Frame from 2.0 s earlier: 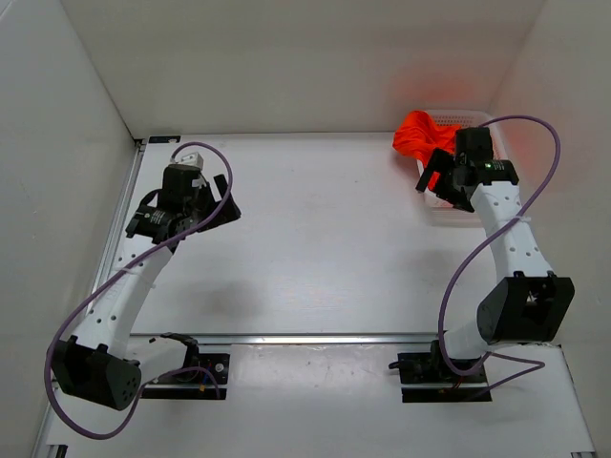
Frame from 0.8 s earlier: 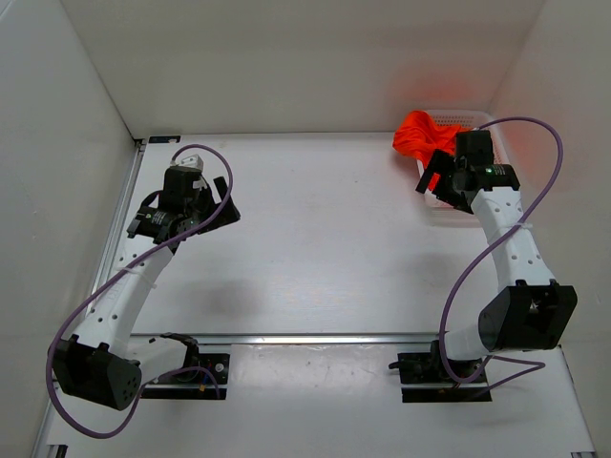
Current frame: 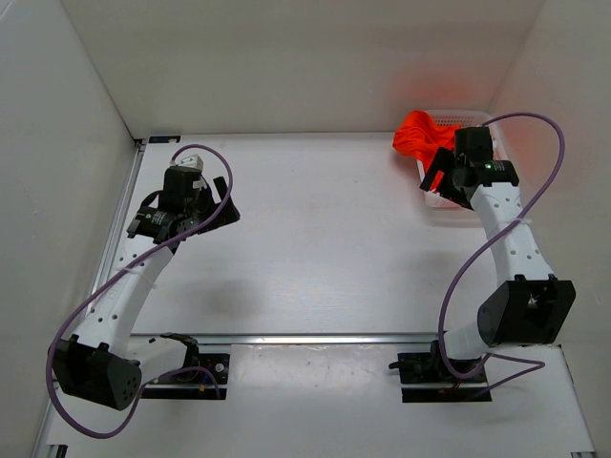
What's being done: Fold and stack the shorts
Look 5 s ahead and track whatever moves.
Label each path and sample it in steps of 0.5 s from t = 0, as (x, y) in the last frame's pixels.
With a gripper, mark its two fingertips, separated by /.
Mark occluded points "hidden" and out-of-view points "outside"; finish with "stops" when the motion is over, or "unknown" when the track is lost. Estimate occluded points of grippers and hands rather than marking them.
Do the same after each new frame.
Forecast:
orange shorts: (440, 153) (440, 153) (440, 153) (439, 152) (442, 150) (427, 152) (351, 237) (326, 284) stops
robot's left gripper: (207, 223)/(237, 213) (204, 223)/(234, 212) (204, 218)/(233, 207) (206, 217)/(236, 206) (207, 215)/(236, 205) (189, 208)/(218, 194) (159, 200)/(187, 182) (186, 229)/(212, 213) (243, 279)/(269, 266) (264, 295)/(285, 287) (265, 261)/(265, 261)
robot's right gripper: (430, 189)/(462, 203) (450, 159)/(481, 173) (439, 156)/(462, 170) (448, 168)/(459, 175) (461, 157)/(461, 157) (422, 53)/(422, 53) (385, 124)/(385, 124) (365, 194)/(393, 196) (364, 233)/(391, 240) (324, 266)/(354, 273) (346, 250)/(346, 250)

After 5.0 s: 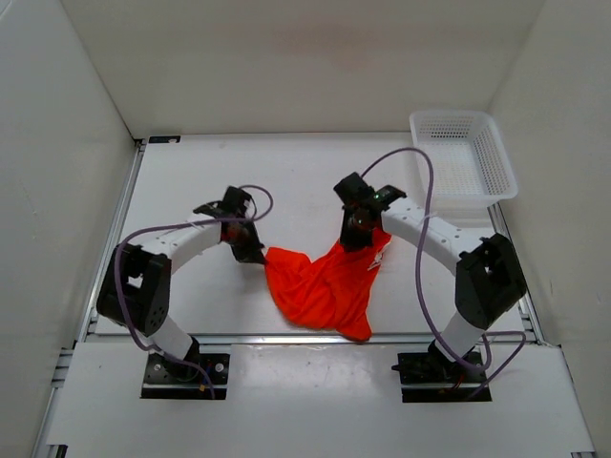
orange shorts: (329, 282) (302, 220) (291, 221) (286, 217) (288, 219) (288, 219) (292, 212) (317, 212) (313, 212) (286, 195) (267, 169)
robot's left gripper: (264, 261)/(264, 261) (229, 160)/(229, 160) (217, 194)/(217, 194) (182, 169)/(205, 149) (220, 236)/(242, 221) (226, 238)/(248, 224) (225, 234)/(248, 219) (245, 225)/(270, 216) (269, 232)/(289, 226) (255, 202)/(255, 202) (183, 124)/(183, 124)
robot's right gripper: (346, 250)/(346, 250) (383, 149)/(383, 149) (338, 260)/(364, 260) (282, 231)/(311, 224) (314, 279)/(341, 264) (333, 266)/(333, 266) (348, 204)/(348, 204) (377, 202)/(377, 202) (376, 202)/(376, 202) (370, 198)/(370, 198) (363, 163)/(363, 163)

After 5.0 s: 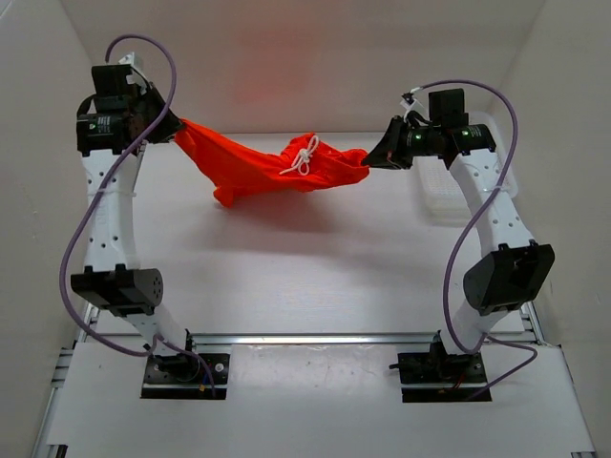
orange shorts: (267, 168) (276, 208) (298, 254) (298, 253) (296, 246) (272, 210) (273, 228) (278, 240) (281, 241) (282, 241) (282, 220)
robot's left gripper: (183, 124)/(183, 124) (189, 154)/(189, 154) (202, 225)/(215, 217) (231, 275)/(257, 261) (242, 252)/(242, 252) (190, 150)/(190, 150) (204, 201)/(230, 190) (200, 285)/(223, 265) (204, 292)/(224, 274) (214, 262)/(214, 262) (214, 259)/(214, 258)
robot's right gripper: (363, 163)/(363, 163) (383, 212)/(383, 212) (402, 263)/(416, 268) (373, 282)/(403, 289) (369, 269)/(369, 269) (362, 197)/(362, 197) (357, 229)/(357, 229) (361, 243)/(361, 243) (364, 244)/(364, 244) (357, 265)/(385, 274) (358, 268)/(368, 271)

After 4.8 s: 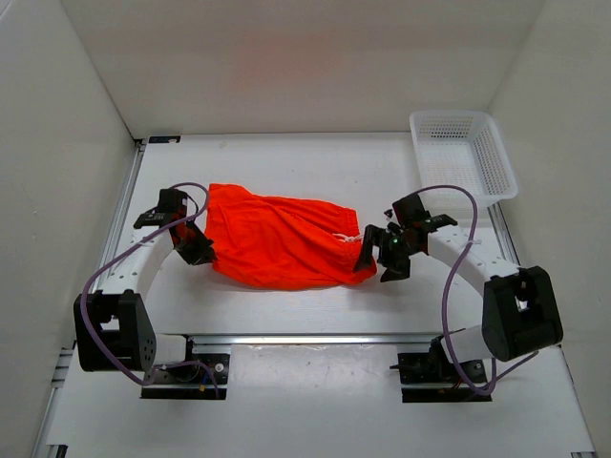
orange shorts: (282, 239) (282, 176) (292, 192) (306, 239) (310, 255) (310, 255) (304, 256) (275, 263) (268, 265) stops
robot's left gripper: (214, 258)/(214, 258) (204, 200)/(205, 200) (164, 104)/(165, 103) (195, 271)/(219, 251) (214, 216)/(233, 206) (266, 199)/(291, 193) (287, 211)/(287, 211) (224, 227)/(227, 226) (208, 206)/(231, 196) (225, 195)/(247, 187) (234, 181)/(234, 181)
robot's right gripper: (355, 270)/(379, 279) (353, 196)/(353, 196) (379, 130)/(379, 130) (380, 271)/(401, 283) (399, 259)/(399, 259) (384, 244)/(404, 254) (375, 257)/(385, 261) (344, 258)/(344, 258) (336, 236)/(360, 239) (345, 227)/(361, 229) (355, 219)/(355, 219)

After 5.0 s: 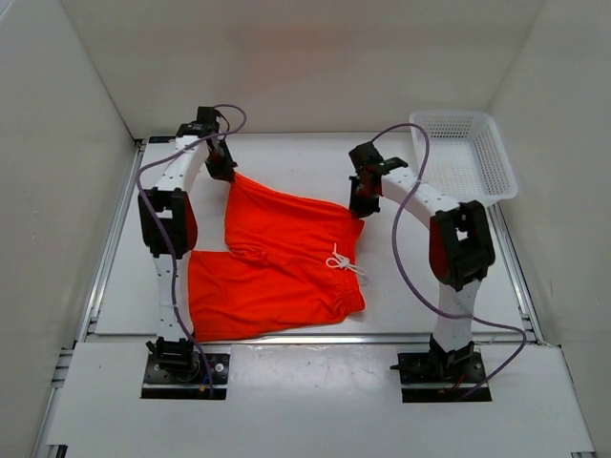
orange shorts: (268, 264) (271, 253) (272, 244) (268, 249) (267, 250) (273, 242) (283, 229) (284, 228) (284, 228) (286, 226) (287, 224)
robot's left gripper: (232, 180)/(232, 180) (209, 166)/(209, 166) (217, 148)/(243, 136) (186, 183)/(214, 171) (229, 271)/(229, 271) (240, 242)/(240, 242) (242, 199)/(268, 190) (185, 260)/(210, 240) (201, 302)/(222, 280) (213, 293)/(213, 293) (210, 277)/(210, 277)
robot's right gripper: (356, 217)/(356, 217) (370, 209)/(370, 209) (356, 189)/(378, 193) (355, 216)/(384, 221) (342, 267)/(364, 271) (353, 263)/(353, 263) (358, 243)/(380, 249) (369, 233)/(395, 241) (366, 263)/(390, 274) (358, 268)/(376, 279) (365, 268)/(365, 268)

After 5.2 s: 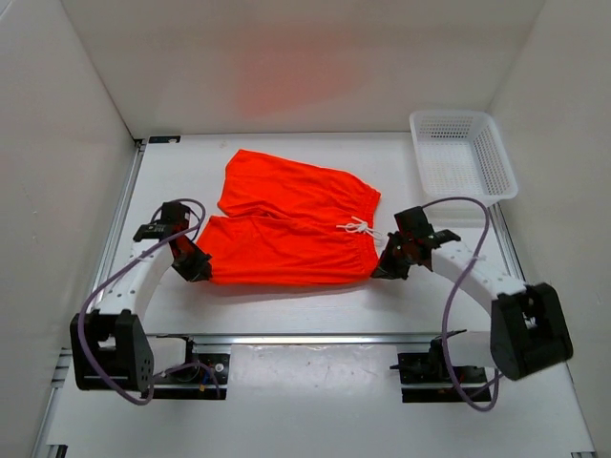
orange shorts: (287, 222) (291, 211) (303, 198) (304, 198) (303, 197) (304, 204) (309, 241) (316, 256) (317, 255) (320, 252) (300, 255)
robot's left gripper: (208, 276)/(208, 276) (211, 219)/(211, 219) (226, 152)/(249, 139) (214, 182)/(241, 171) (216, 213)/(241, 203) (235, 207)/(236, 207) (228, 266)/(235, 263) (215, 263)/(243, 249) (212, 260)/(240, 246) (208, 253)/(237, 239) (194, 253)/(221, 236)
robot's right gripper: (373, 274)/(373, 274) (389, 252)/(389, 252) (377, 178)/(399, 189) (371, 212)/(397, 224) (358, 214)/(382, 229) (366, 222)/(367, 223) (387, 260)/(391, 261) (395, 269)/(422, 286) (389, 274)/(395, 280) (395, 238)/(401, 241) (316, 236)/(323, 234)

